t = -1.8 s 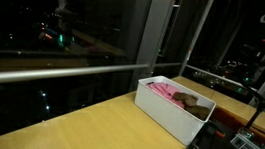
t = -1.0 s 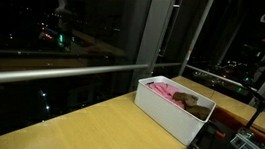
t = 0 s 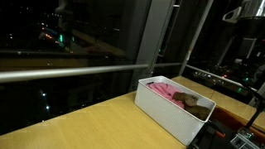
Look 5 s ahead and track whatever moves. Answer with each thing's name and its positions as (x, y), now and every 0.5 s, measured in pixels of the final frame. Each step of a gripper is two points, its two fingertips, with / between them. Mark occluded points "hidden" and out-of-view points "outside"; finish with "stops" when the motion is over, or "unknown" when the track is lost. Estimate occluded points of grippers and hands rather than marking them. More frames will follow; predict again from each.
pink cloth: (166, 93) (166, 93) (166, 93) (166, 93) (166, 93) (164, 93) (163, 94) (167, 93) (179, 84) (187, 65) (165, 62)
white and peach cloth: hidden hidden hidden hidden hidden hidden hidden hidden (166, 94) (173, 88) (155, 97)
brown plush moose: (192, 106) (192, 106) (192, 106) (192, 106) (192, 106) (190, 107) (190, 107) (194, 108) (202, 103) (194, 110) (194, 112)
gripper: (230, 66)/(234, 69) (200, 68)/(199, 72) (186, 75)/(183, 80) (179, 84)/(176, 89) (170, 88)/(167, 93) (166, 99)/(163, 104) (165, 103)/(163, 106) (170, 100)/(170, 100) (185, 80)/(185, 80) (192, 56)/(192, 56) (174, 45)/(174, 45)

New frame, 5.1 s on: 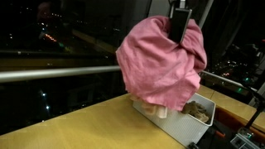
pink cloth: (161, 62) (150, 71) (139, 80) (134, 98) (131, 118) (128, 134) stops
white and peach cloth: (152, 99) (141, 108) (131, 118) (132, 119) (134, 120) (137, 120) stops
gripper: (169, 47)/(169, 47) (142, 63)/(142, 63) (145, 66)/(145, 66) (148, 67)/(147, 71) (157, 64)/(155, 72) (178, 76)/(177, 84) (196, 90)/(199, 100) (194, 95)/(198, 106) (189, 99)/(193, 111) (186, 102)/(190, 114) (186, 108)/(188, 115)

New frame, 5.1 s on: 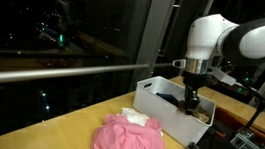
brown plush moose: (194, 113) (195, 105) (193, 88) (187, 67) (175, 59) (154, 75) (133, 99) (113, 106) stops
gripper: (187, 108)/(188, 114) (188, 101)/(188, 103) (188, 77)/(188, 78) (182, 55)/(183, 56) (170, 42)/(170, 44) (146, 56)/(146, 59) (136, 64)/(135, 71) (143, 54)/(141, 63) (166, 54)/(164, 59) (168, 70)/(166, 75) (166, 90)/(165, 97)

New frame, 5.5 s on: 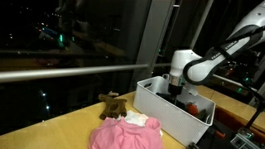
navy blue garment: (172, 102) (173, 103) (174, 102) (175, 102) (179, 93) (183, 78) (183, 61) (171, 45) (150, 31) (142, 34) (125, 41)
purple checkered cloth: hidden hidden hidden hidden hidden (182, 96) (184, 86) (177, 80) (164, 77) (153, 83) (142, 85)
cream fringed towel: hidden hidden hidden hidden hidden (202, 93) (209, 76) (215, 55) (222, 31) (205, 37) (194, 39)
gripper: (171, 105)/(170, 113) (173, 112)/(171, 119) (173, 114)/(172, 119) (173, 114)/(173, 115) (179, 102)/(179, 103) (192, 79)/(191, 79) (194, 62)/(194, 63) (197, 32)/(197, 33) (193, 2)/(194, 2) (173, 21)/(174, 22) (161, 14)/(162, 16)

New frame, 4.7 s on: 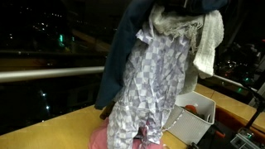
navy blue garment: (139, 37) (118, 44) (105, 52) (96, 60) (99, 68) (102, 78) (104, 98) (111, 105) (116, 110) stops
purple checkered cloth: (148, 86) (138, 87) (127, 94) (117, 101) (110, 108) (105, 115) (106, 124) (105, 128) (104, 131) stops
cream fringed towel: (196, 42) (188, 40) (174, 49) (160, 61) (147, 74) (137, 87) (137, 102) (143, 117) (147, 127) stops
gripper: (167, 19)/(168, 21) (157, 13)/(158, 15) (142, 24)/(142, 27) (138, 29)/(138, 31) (132, 42)/(131, 43) (124, 67)/(123, 69) (127, 87)/(126, 88) (136, 103)/(135, 106) (149, 90)/(147, 95) (165, 74)/(164, 77) (175, 82)/(174, 86)

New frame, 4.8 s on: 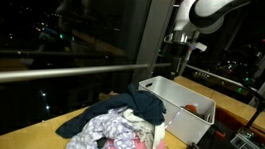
green and orange plush toy: (193, 113) (193, 113) (193, 113) (193, 113) (194, 114) (194, 114) (190, 103) (185, 87) (170, 79) (153, 81) (155, 92)
gripper: (172, 76)/(171, 80) (177, 92)/(177, 97) (180, 101)/(181, 108) (184, 106)/(185, 113) (186, 109)/(187, 116) (187, 112)/(188, 116) (185, 110)/(185, 111) (182, 90)/(182, 91) (169, 70)/(170, 71) (148, 79)/(148, 80) (152, 92)/(152, 92)

